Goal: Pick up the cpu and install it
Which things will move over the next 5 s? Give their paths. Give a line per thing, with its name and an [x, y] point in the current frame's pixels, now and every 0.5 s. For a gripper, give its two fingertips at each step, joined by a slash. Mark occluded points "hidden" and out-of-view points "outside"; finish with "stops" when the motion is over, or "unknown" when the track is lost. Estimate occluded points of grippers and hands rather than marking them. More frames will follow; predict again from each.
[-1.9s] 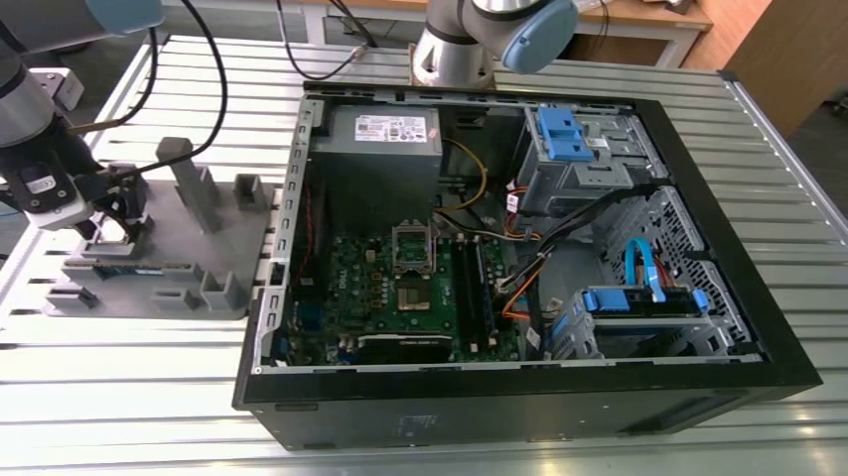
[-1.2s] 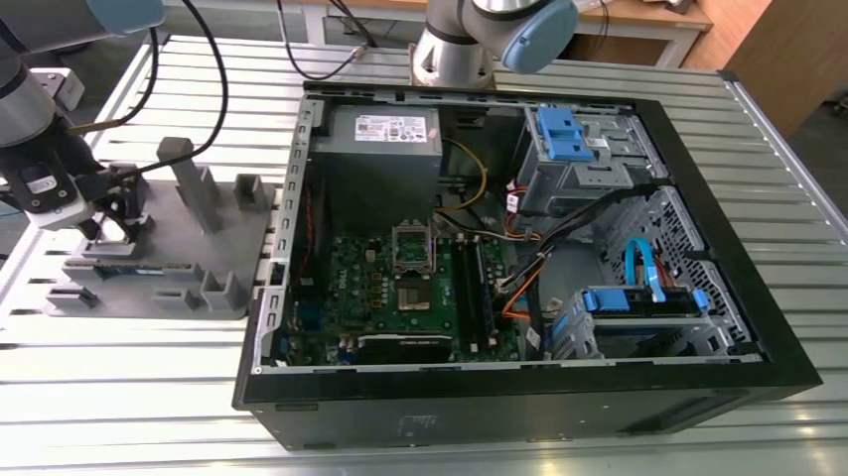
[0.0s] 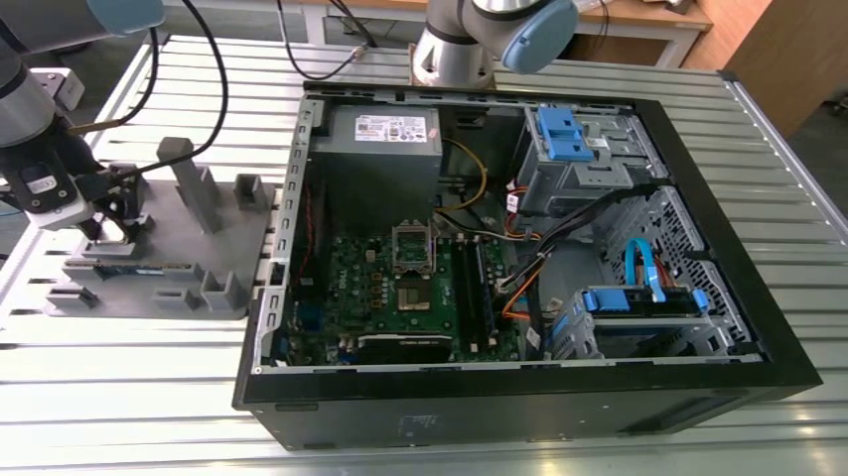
square silver CPU chip: [114, 229] [113, 228] [111, 228] [109, 228] [105, 227] [99, 221] [90, 212] [84, 204] [81, 200] stops
gripper: [141, 242]/[109, 244] [140, 242]/[109, 244] [138, 239]/[107, 241] [137, 242]/[105, 244] [136, 244]/[103, 246] [130, 237]/[97, 239] [121, 226]/[87, 228] [113, 216]/[78, 218] stops

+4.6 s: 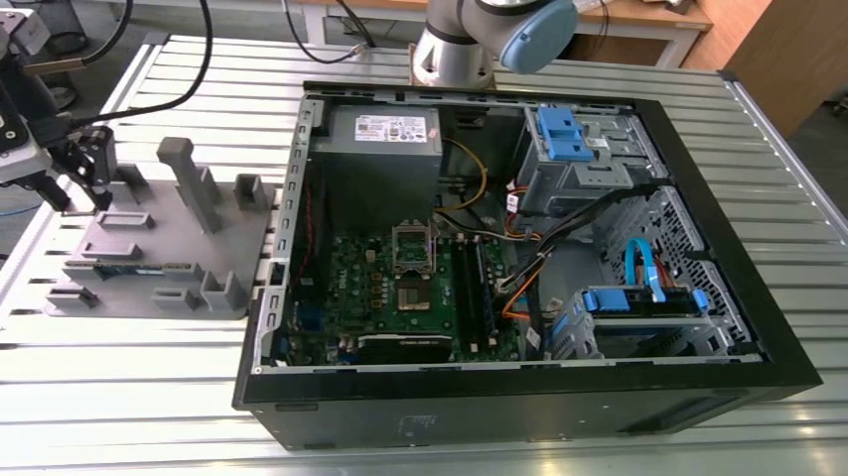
square silver CPU chip: [81, 200] [79, 197] [76, 194] [74, 192] [72, 190] [70, 187] [68, 185] [66, 184] stops
gripper: [113, 216]/[78, 217] [111, 213]/[76, 215] [109, 210]/[73, 212] [106, 207]/[69, 208] [103, 203]/[66, 205] [101, 201]/[64, 203] [101, 201]/[64, 203] [100, 200]/[63, 201] stops

